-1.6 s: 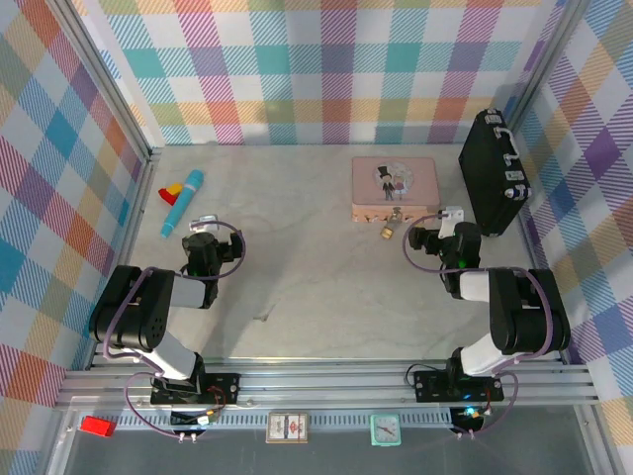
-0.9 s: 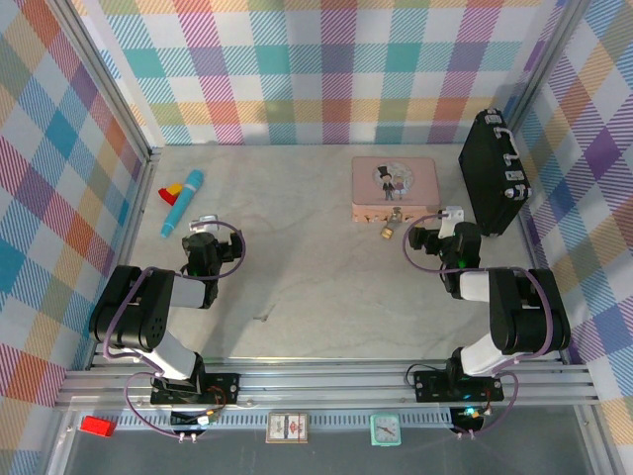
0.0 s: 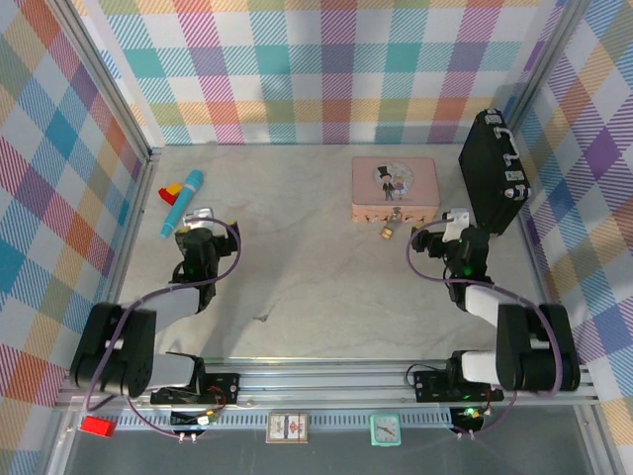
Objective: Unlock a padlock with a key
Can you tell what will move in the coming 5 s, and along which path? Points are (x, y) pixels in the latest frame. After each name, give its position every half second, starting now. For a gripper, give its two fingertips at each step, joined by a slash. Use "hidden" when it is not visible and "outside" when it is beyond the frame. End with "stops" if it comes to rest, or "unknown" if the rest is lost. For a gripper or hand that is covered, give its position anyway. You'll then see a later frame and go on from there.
robot's left gripper: (192, 226)/(228, 222) (205, 201)/(240, 192) (193, 247)/(224, 231) (175, 269)/(206, 251) (156, 278)/(187, 256) (154, 281)/(185, 259) (152, 282)/(183, 259) (153, 282)/(184, 260) (154, 282)/(185, 260) (155, 282)/(187, 260) (200, 262)/(230, 247)
robot's right gripper: (423, 226)/(456, 225) (453, 204)/(487, 218) (402, 234)/(432, 242) (309, 289)/(339, 280) (266, 312)/(286, 302) (263, 317)/(276, 308) (267, 317)/(277, 306) (264, 314)/(271, 306) (264, 315)/(269, 310) (269, 314)/(269, 313) (294, 287)/(295, 287)

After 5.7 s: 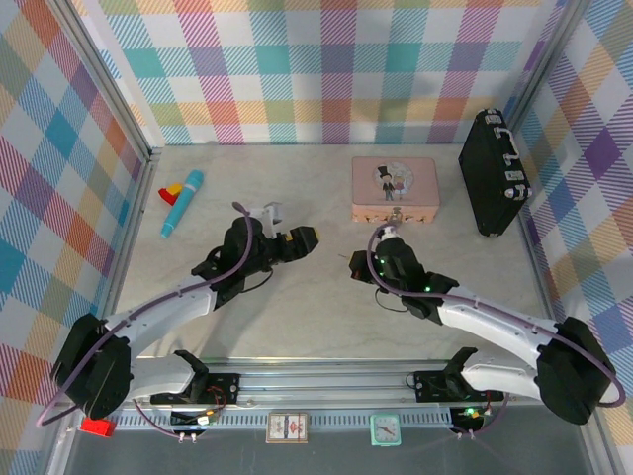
small metal key: (346, 257) (345, 253) (343, 249) (342, 246) (339, 246) (337, 246) (335, 245) (328, 233) (335, 228) (335, 222) (335, 221)
robot's left gripper: (300, 235)/(318, 231) (326, 236)/(337, 232) (331, 239)/(340, 235) (334, 239)/(339, 236) (332, 239)/(338, 236) (332, 238)/(336, 237) (332, 237)/(332, 237) (330, 229)/(330, 229) (331, 219)/(331, 219) (332, 210)/(332, 210) (332, 214)/(332, 214)
robot's right gripper: (356, 254)/(357, 255) (358, 245)/(359, 245) (353, 240)/(353, 240) (350, 242)/(350, 242) (347, 244)/(347, 244) (345, 245)/(345, 245) (343, 244)/(345, 245) (334, 229)/(342, 231) (341, 222)/(348, 224) stops

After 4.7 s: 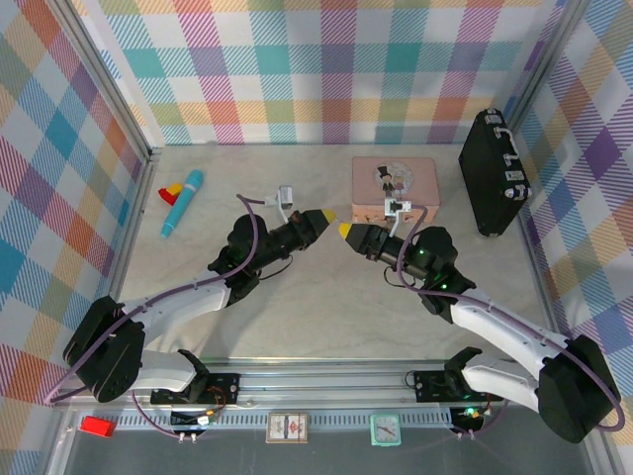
small metal key: (335, 220) (335, 222) (336, 223) (336, 224) (337, 224) (341, 228) (365, 235) (390, 248) (416, 265) (430, 276) (429, 277)
robot's left gripper: (333, 211)/(333, 211) (332, 215)/(332, 215) (334, 216)/(334, 216) (334, 216)/(334, 216) (334, 216)/(334, 216) (333, 216)/(334, 216) (321, 216)/(336, 213) (326, 212)/(351, 214) (366, 237)/(385, 242) (377, 225)/(394, 231) (383, 220)/(397, 223)
robot's right gripper: (344, 221)/(348, 221) (344, 220)/(351, 221) (338, 222)/(343, 222) (344, 219)/(346, 219) (342, 221)/(343, 221) (344, 221)/(344, 221) (365, 227)/(365, 227) (413, 255)/(414, 255) (439, 271)/(440, 271) (439, 275)/(440, 275) (438, 277)/(439, 277)

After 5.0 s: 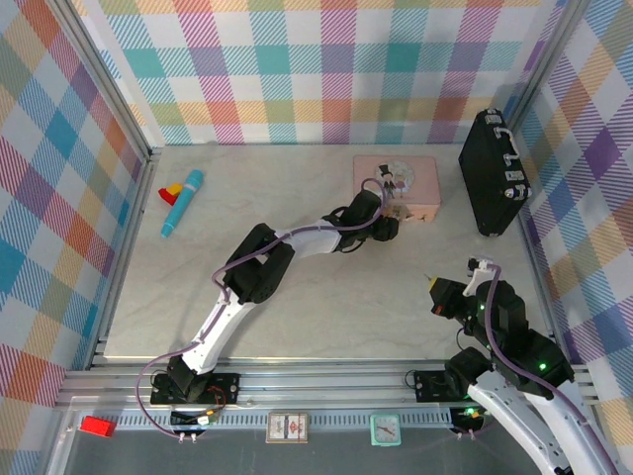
small metal key: (429, 277) (425, 283) (416, 286) (403, 288) (386, 282) (372, 272) (363, 268) (356, 261) stops
brass padlock: (393, 222) (393, 221) (386, 221) (367, 223) (346, 227) (338, 230) (338, 235) (344, 241) (347, 246) (350, 248) (352, 250)
pink tin case: (397, 188) (396, 187) (388, 189) (372, 191) (351, 195) (344, 199) (342, 202) (344, 206) (345, 210) stops
robot's left gripper: (383, 220)/(397, 223) (389, 223)/(395, 224) (386, 225)/(389, 226) (371, 227)/(374, 227) (347, 230)/(349, 228) (338, 232)/(340, 230) (341, 238)/(343, 235) (346, 244)/(348, 241) (347, 245)/(349, 243) (350, 246)/(352, 244) (353, 246)/(354, 244)
robot's right gripper: (438, 277)/(439, 277) (435, 280)/(436, 280) (425, 284)/(426, 284) (412, 285)/(412, 285) (393, 280)/(394, 281) (380, 267)/(380, 268) (364, 264)/(365, 265) (361, 257)/(361, 257) stops

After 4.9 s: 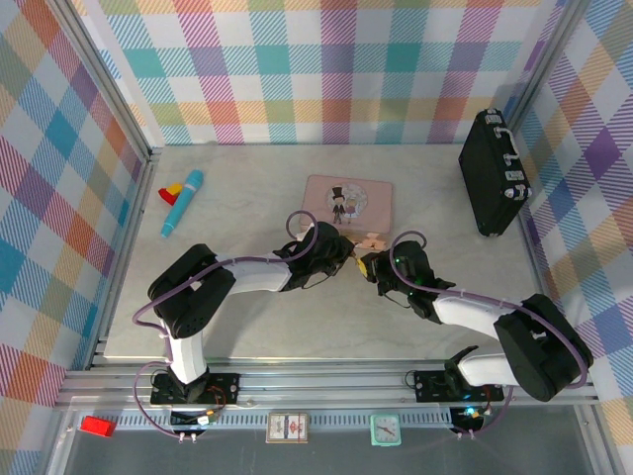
small metal key: (356, 258) (360, 261) (366, 263) (369, 263) stops
robot's left gripper: (352, 247)/(354, 244) (359, 245)/(361, 243) (358, 246)/(360, 243) (363, 246)/(365, 244) (364, 247)/(366, 245) stops
robot's right gripper: (363, 258)/(364, 259) (368, 261)/(368, 262) (375, 261)/(375, 262) stops

